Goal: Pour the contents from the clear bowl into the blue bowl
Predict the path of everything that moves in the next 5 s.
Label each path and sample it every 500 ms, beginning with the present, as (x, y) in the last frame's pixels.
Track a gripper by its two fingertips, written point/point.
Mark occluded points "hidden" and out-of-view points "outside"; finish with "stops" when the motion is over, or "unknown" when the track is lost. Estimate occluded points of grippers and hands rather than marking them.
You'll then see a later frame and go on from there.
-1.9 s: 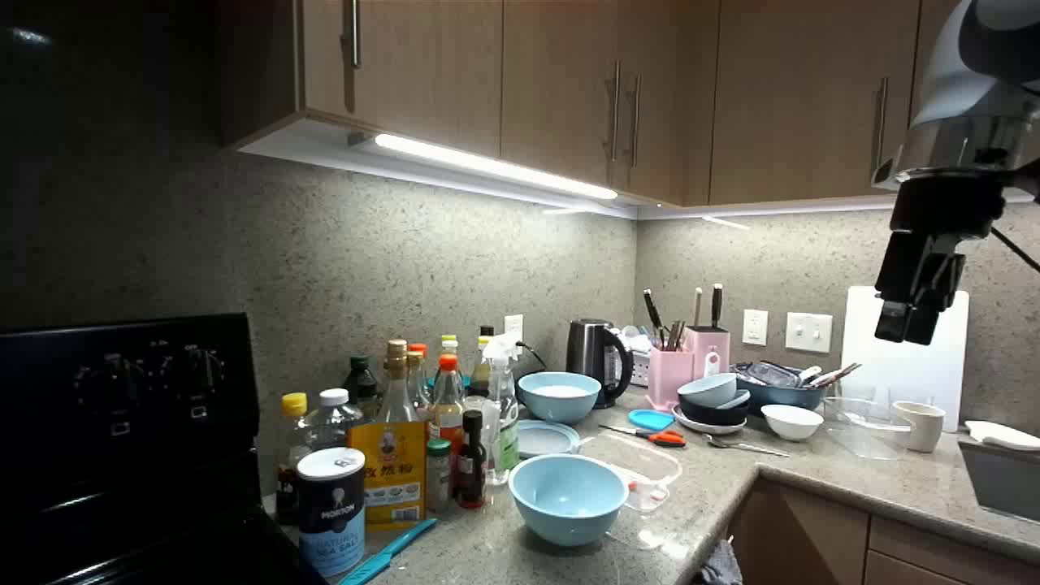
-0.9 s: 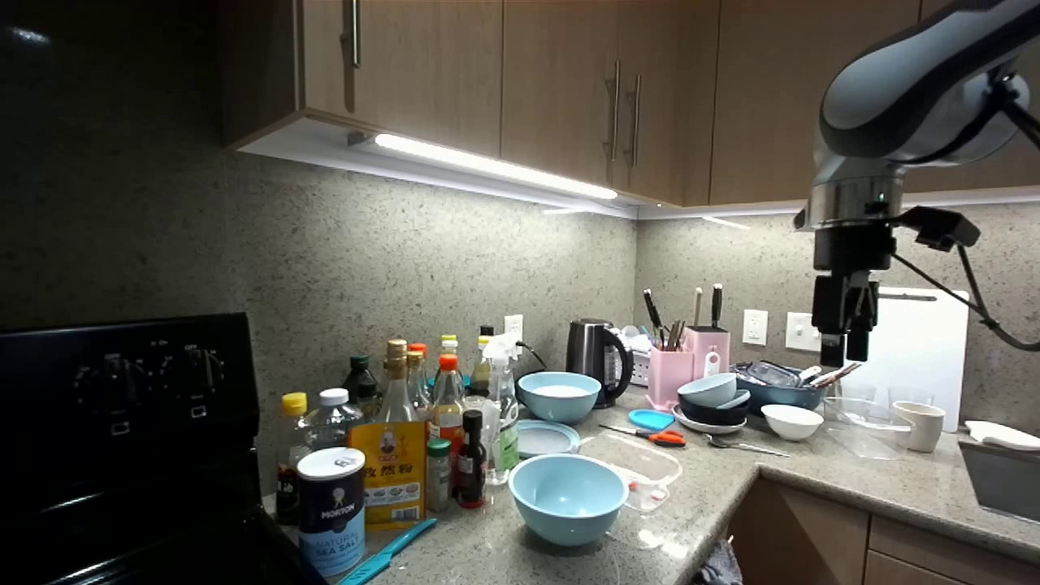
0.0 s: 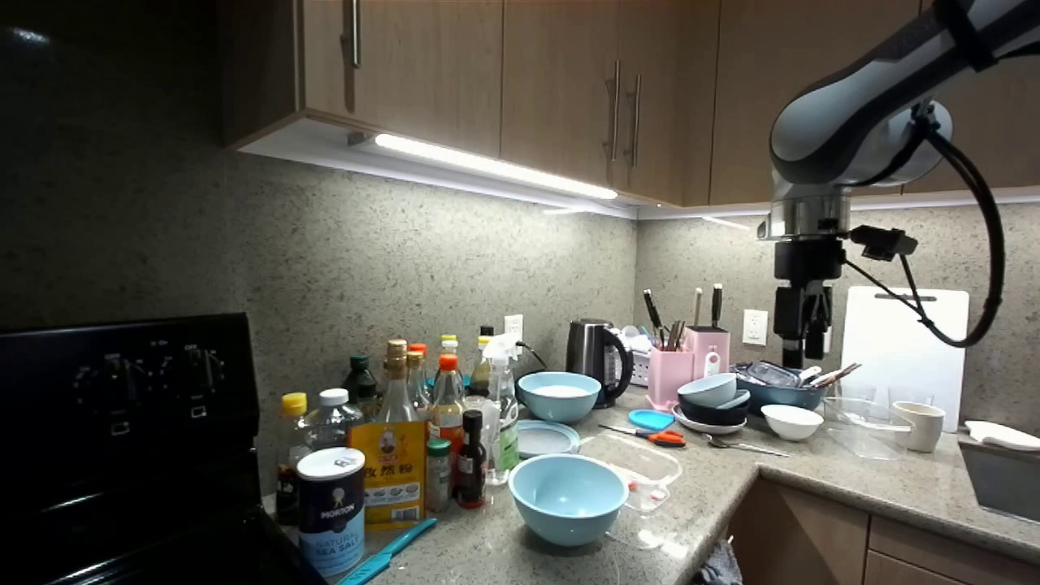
clear plastic container: (627, 470) (627, 470) (627, 470) (627, 470) (627, 470) (627, 470) (627, 467) (627, 464) (627, 462) (613, 439) (598, 416)
red and white food pieces: (635, 487) (635, 487) (635, 487) (635, 487) (635, 487) (635, 487) (634, 484) (632, 481) (630, 478) (614, 453) (598, 429)
gripper: (813, 360)/(792, 369) (736, 360)/(722, 376) (717, 378)/(704, 394) (696, 391)/(678, 408) (687, 415)/(666, 434) (671, 434)/(650, 453) (667, 451)/(648, 472) (669, 461)/(658, 472) (667, 458)/(664, 460) (636, 427)/(633, 428) (637, 407)/(635, 409)

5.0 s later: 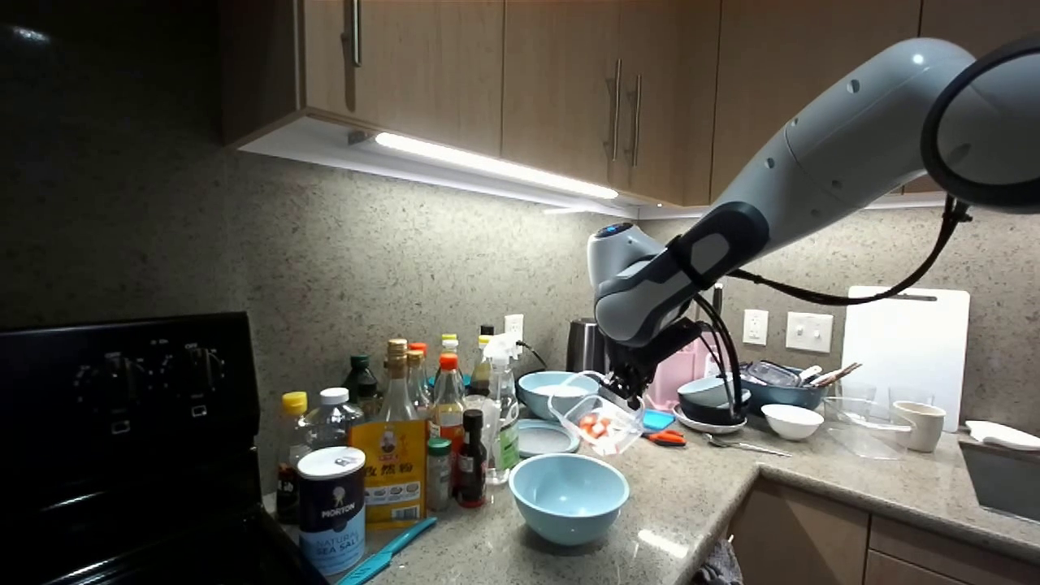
clear plastic container: (598, 416) (605, 407) (607, 409) (599, 416) (593, 419) (571, 418) (548, 416) hidden hidden hidden (551, 403)
red and white food pieces: (598, 429) (603, 421) (603, 426) (595, 435) (591, 440) (577, 434) (562, 427) hidden hidden hidden hidden
gripper: (637, 407)/(635, 409) (647, 397)/(644, 399) (650, 397)/(647, 400) (643, 403)/(640, 406) (636, 407)/(634, 410) (629, 383)/(626, 387) (604, 379)/(601, 383) (598, 383)/(596, 387) (595, 374)/(594, 378) (592, 383)/(591, 387) (591, 386)/(590, 389)

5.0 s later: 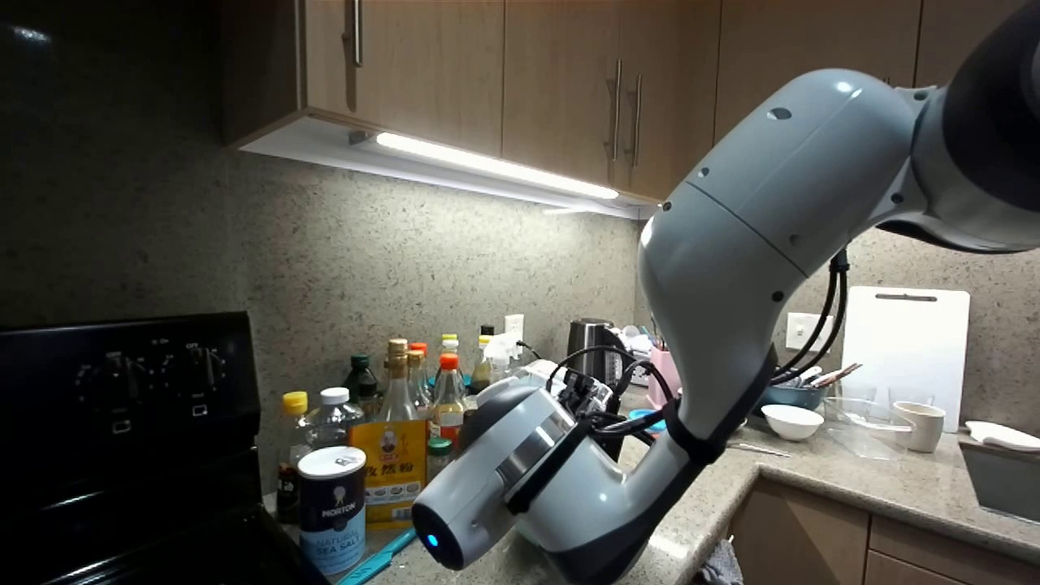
gripper: (591, 386)/(590, 389) (590, 397)/(589, 400) (599, 389)/(598, 392) (594, 392)/(593, 396) (597, 396)/(597, 400) (597, 400)/(596, 404) (594, 383)/(594, 387) (602, 387)/(602, 390) (589, 416)/(588, 420) (583, 407)/(583, 411) (583, 384)/(583, 388)

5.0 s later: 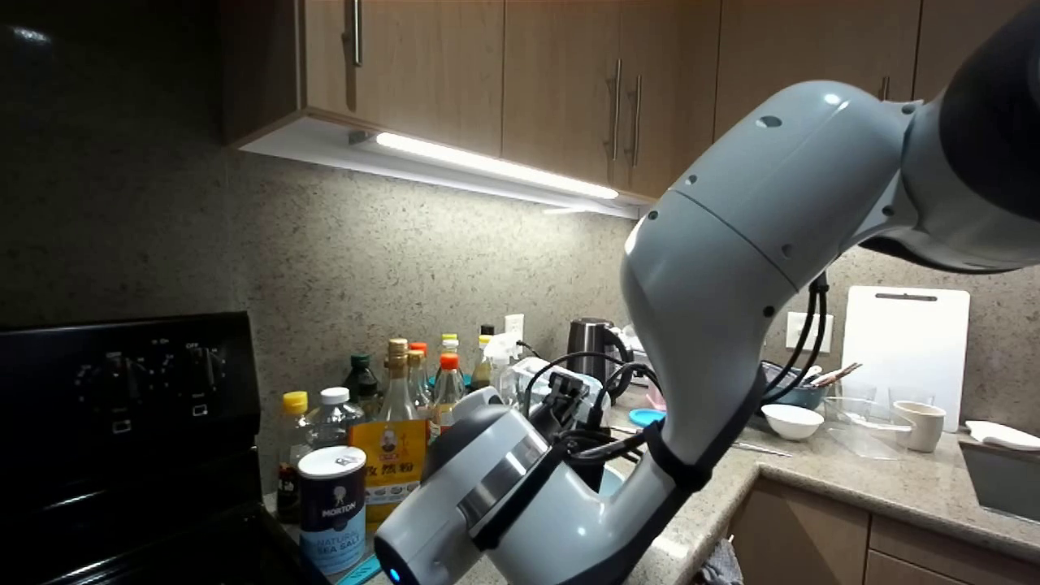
clear plastic container: (549, 403) (557, 442) (569, 445) (566, 433) (559, 406) (562, 382) (570, 376) (586, 389) (618, 406) (630, 412) (633, 421)
gripper: (583, 384)/(583, 388) (619, 389)/(617, 393) (623, 412)/(621, 416) (623, 396)/(621, 400) (603, 384)/(601, 387) (592, 370)/(591, 372) (602, 377)/(601, 380) (629, 378)/(627, 381) (662, 387)/(659, 389) (662, 407)/(659, 409) (676, 419)/(673, 421)

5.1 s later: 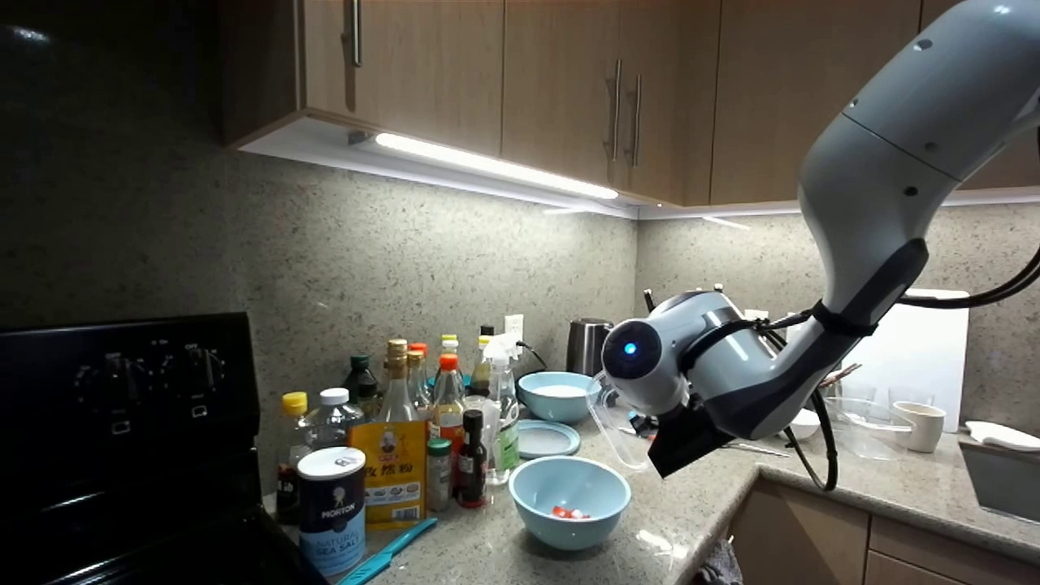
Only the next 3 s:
clear plastic container: (634, 422) (634, 429) (635, 445) (626, 456) (625, 459) stops
gripper: (675, 419)/(672, 421) (674, 437)/(670, 438) (676, 458)/(672, 459) (668, 464)/(665, 465) (681, 486)/(663, 491) (670, 443)/(635, 460) (650, 375)/(610, 397)

